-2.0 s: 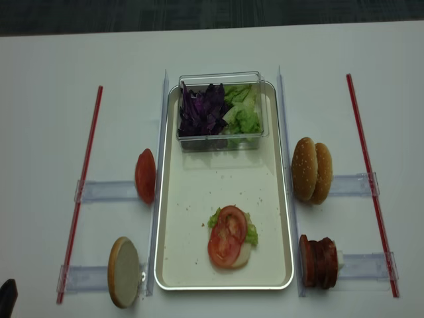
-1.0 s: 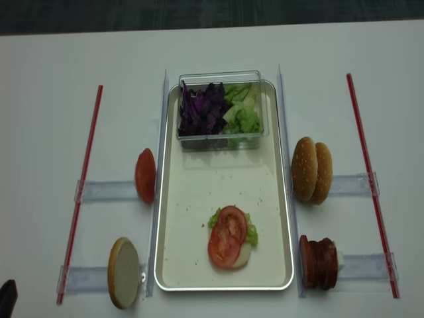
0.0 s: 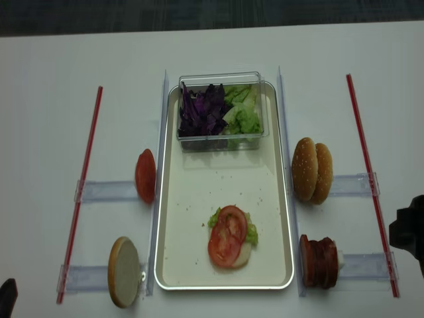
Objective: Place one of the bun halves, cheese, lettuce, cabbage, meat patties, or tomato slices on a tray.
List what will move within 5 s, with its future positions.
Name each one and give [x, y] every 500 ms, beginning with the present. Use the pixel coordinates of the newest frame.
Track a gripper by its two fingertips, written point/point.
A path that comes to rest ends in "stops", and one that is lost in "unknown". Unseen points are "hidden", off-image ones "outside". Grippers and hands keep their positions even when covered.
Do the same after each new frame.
robot's right gripper: [417, 229]/outside [399, 231]/outside [350, 240]/[389, 238] [300, 249]/[337, 244] [286, 257]/[322, 251] [283, 255]/[319, 249] [281, 256]/[315, 250] [280, 257]/[312, 251] [286, 257]/[314, 252] [293, 257]/[317, 252] [302, 255]/[314, 253]

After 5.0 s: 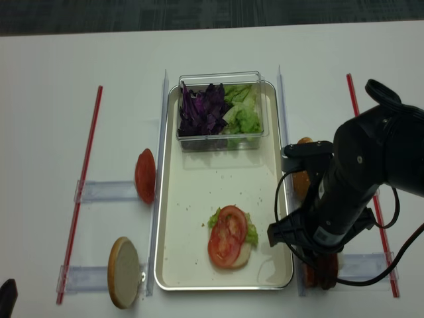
round pink meat slice: [307, 261] [307, 261] [301, 250] [281, 243] [260, 235] [245, 234] [232, 235] [224, 235] [225, 236] [227, 235] [228, 233]
robot's right gripper: [303, 255]/[313, 253] [304, 254]/[312, 253] [301, 242]/[310, 240] [289, 236]/[298, 234] [246, 224]/[254, 222] [225, 224]/[232, 221] [209, 233]/[215, 230] [203, 233]/[210, 230] [205, 233]/[212, 231] [205, 234]/[218, 228] [205, 228]/[223, 218]

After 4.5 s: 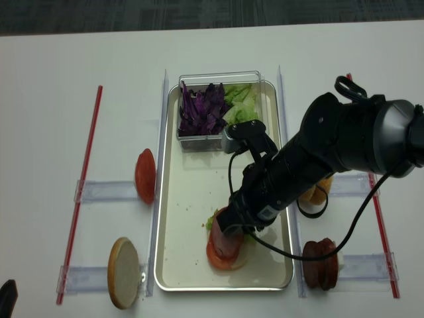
robot's right gripper: [205, 234]/[218, 228] [205, 227]/[223, 218] [205, 217]/[222, 206] [223, 173]/[242, 163] [290, 125]/[313, 119] [353, 106]/[378, 103] [367, 118]/[400, 116] [409, 158]/outside outside outside outside

